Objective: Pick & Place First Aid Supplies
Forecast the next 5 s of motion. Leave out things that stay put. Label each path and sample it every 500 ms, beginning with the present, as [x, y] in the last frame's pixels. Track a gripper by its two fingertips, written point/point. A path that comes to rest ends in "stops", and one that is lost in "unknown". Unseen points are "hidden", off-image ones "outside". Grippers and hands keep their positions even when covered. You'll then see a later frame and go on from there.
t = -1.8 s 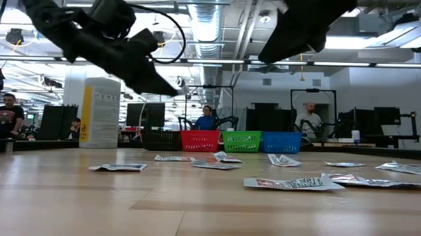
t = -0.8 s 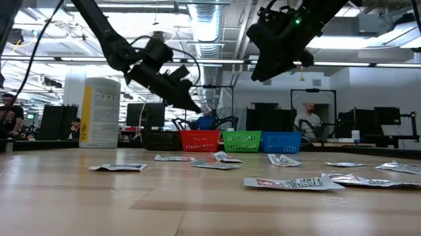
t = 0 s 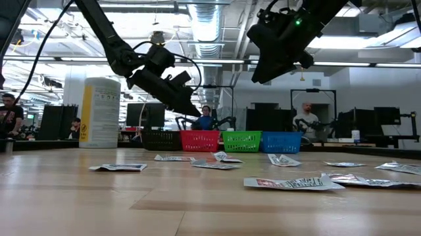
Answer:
white and blue first aid packet: [118, 168] [118, 168] [118, 168] [118, 168] [118, 168] [118, 168] [118, 168] [118, 168] [117, 167] [123, 161] [130, 154]
robot's left gripper: [198, 115]/[199, 115] [201, 105]/[203, 105] [190, 78]/[191, 76] [170, 78]/[170, 76] [126, 84]/[124, 81] [109, 123]/[99, 118] [118, 145]/[107, 142] [118, 168]/[106, 170] [114, 174]/[102, 178] [107, 178]/[96, 182] [101, 176]/[101, 176]
robot's right gripper: [253, 82]/[259, 83] [254, 82]/[260, 83] [253, 76]/[258, 77] [249, 56]/[254, 60] [257, 43]/[261, 49] [258, 40]/[262, 47] stops

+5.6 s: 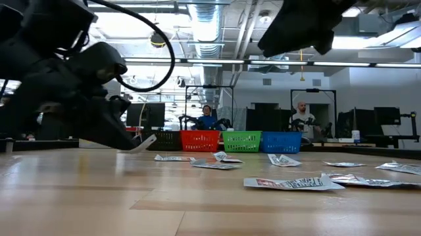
white and blue first aid packet: [139, 146] [167, 127] [196, 108] [209, 98] [199, 101] [195, 107] [195, 117] [195, 130] stops
robot's left gripper: [134, 149]/[134, 149] [175, 127]/[175, 127] [208, 102]/[208, 101] [208, 99]/[208, 99] [196, 101]/[196, 101] [191, 114]/[191, 114] [193, 110]/[194, 110] [193, 110]/[194, 109] [199, 87]/[200, 87] [197, 62]/[197, 60] [189, 40]/[188, 36]
robot's right gripper: [259, 47]/[263, 53] [257, 105]/[263, 107] [255, 103]/[260, 103] [259, 106]/[264, 104] [262, 108]/[267, 106] [262, 111]/[267, 109] [262, 111]/[267, 109] [262, 112]/[267, 110] [261, 112]/[266, 111] [297, 57]/[293, 62] [383, 61]/[371, 69]

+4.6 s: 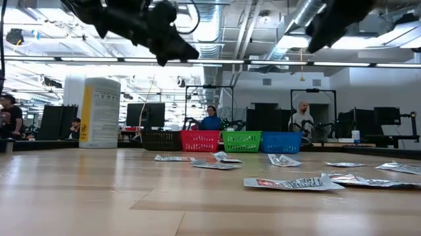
white printed foil packet: [403, 168] [403, 168] [403, 168] [403, 168] [400, 169] [396, 168] [372, 147] [309, 96] [266, 64] [248, 52] [230, 41]
robot's left gripper: [197, 57]/[197, 56] [186, 37]/[185, 33] [177, 53]/[176, 50] [179, 52]/[178, 49] [179, 53]/[179, 49] [180, 53]/[179, 49] [181, 52]/[181, 48] [188, 40]/[188, 35] [197, 52]/[200, 39] [212, 42]/[214, 28] [221, 44]/[223, 30]
robot's right gripper: [313, 45]/[307, 53] [397, 73]/[384, 78] [415, 90]/[406, 96] [418, 146]/[415, 149] [409, 182]/[407, 182] [403, 188]/[403, 188] [391, 159]/[391, 159] [315, 100]/[315, 100] [242, 43]/[242, 43] [233, 37]/[233, 37] [231, 39]/[231, 39]

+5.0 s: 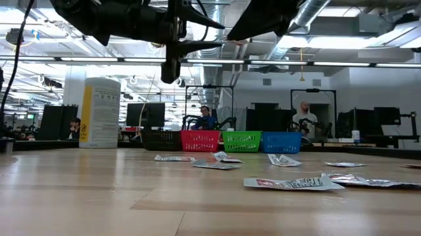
white printed foil packet: [230, 41] [227, 39] [225, 38] [224, 39] [222, 51] [197, 88] [173, 109] hidden hidden hidden hidden
robot's left gripper: [221, 44]/[223, 30] [221, 41]/[223, 26] [221, 41]/[223, 28] [222, 36]/[222, 36] [221, 43]/[222, 42] [197, 92]/[197, 92] [169, 103]/[170, 103] [163, 113]/[167, 111] [178, 80]/[180, 76] [191, 48]/[191, 41] [190, 45]/[191, 38]
robot's right gripper: [231, 39]/[231, 39] [229, 40]/[229, 40] [225, 37]/[225, 37] [225, 37]/[225, 37] [230, 52]/[233, 55] [240, 80]/[245, 79] [244, 93]/[251, 92] [252, 102]/[258, 102] [304, 114]/[304, 112] [391, 131]/[386, 133] outside/[418, 158]

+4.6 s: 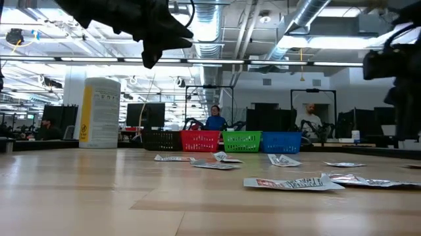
white and red foil packet: [417, 167] [414, 163] [410, 159] [407, 157] hidden hidden hidden hidden hidden hidden [240, 161]
robot's left gripper: [190, 46]/[191, 38] [190, 45]/[191, 38] [191, 45]/[191, 38] [191, 45]/[191, 38] [195, 30]/[195, 22] outside outside outside outside outside outside
robot's right gripper: [409, 137]/[400, 139] outside/[418, 165] outside [413, 164]/[413, 164] [287, 67]/[287, 68] outside outside outside outside outside outside/[225, 1]

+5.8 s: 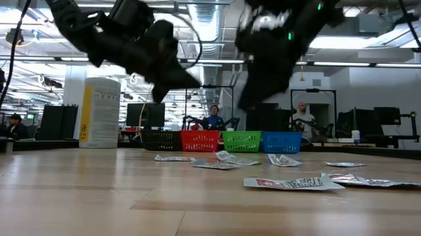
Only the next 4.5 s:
white ointment packet: [284, 161] [282, 160] [281, 158] [280, 157] [269, 132] [235, 88] [229, 85] [222, 82] [217, 78] [214, 75]
robot's left gripper: [200, 85]/[200, 84] [193, 94]/[193, 93] [195, 91]/[195, 91] [195, 90]/[195, 90] [196, 89]/[196, 89] [199, 79]/[199, 79] [200, 70]/[201, 63] [200, 75]/[202, 64] [200, 80]/[203, 67] [202, 78]/[205, 66]
robot's right gripper: [238, 105]/[243, 108] [275, 138]/[279, 140] [279, 152]/[282, 153] [290, 179]/[291, 178] [275, 136]/[275, 136] [239, 93]/[239, 93] [225, 86]/[225, 86] [224, 85]/[224, 85] [222, 84]/[222, 84] [219, 79]/[219, 79]

